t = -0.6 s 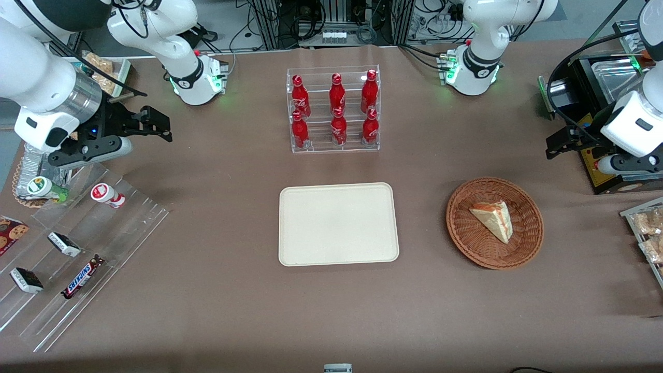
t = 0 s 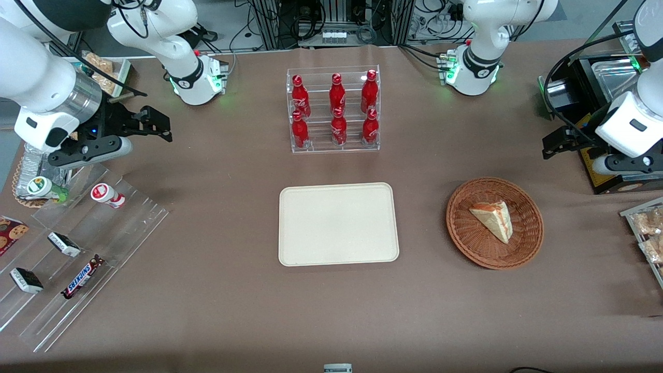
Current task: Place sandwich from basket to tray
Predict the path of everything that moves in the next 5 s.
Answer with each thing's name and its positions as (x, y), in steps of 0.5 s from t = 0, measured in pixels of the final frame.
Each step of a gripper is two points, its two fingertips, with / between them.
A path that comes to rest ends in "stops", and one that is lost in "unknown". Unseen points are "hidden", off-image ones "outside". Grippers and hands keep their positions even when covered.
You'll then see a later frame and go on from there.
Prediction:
wedge sandwich: (494, 220) (494, 220) (494, 220) (494, 220) (494, 220) (494, 221) (472, 224) (422, 228) (353, 225) (336, 223) (335, 224)
gripper: (545, 156)/(588, 155) (544, 157)/(585, 156) (523, 184)/(560, 183) (501, 210)/(533, 207) (492, 223)/(513, 205) (491, 222)/(501, 209) (492, 221)/(495, 217) (424, 219)/(428, 217) (353, 214)/(357, 213) (335, 213)/(339, 212) (330, 218)/(352, 215)

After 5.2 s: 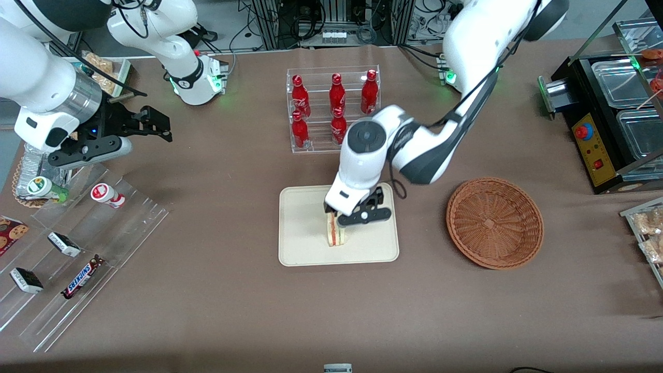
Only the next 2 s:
gripper: (337, 214)/(367, 209) (385, 202)/(419, 191) (410, 212)/(443, 197) (471, 204)/(503, 186) (535, 161)/(576, 156)

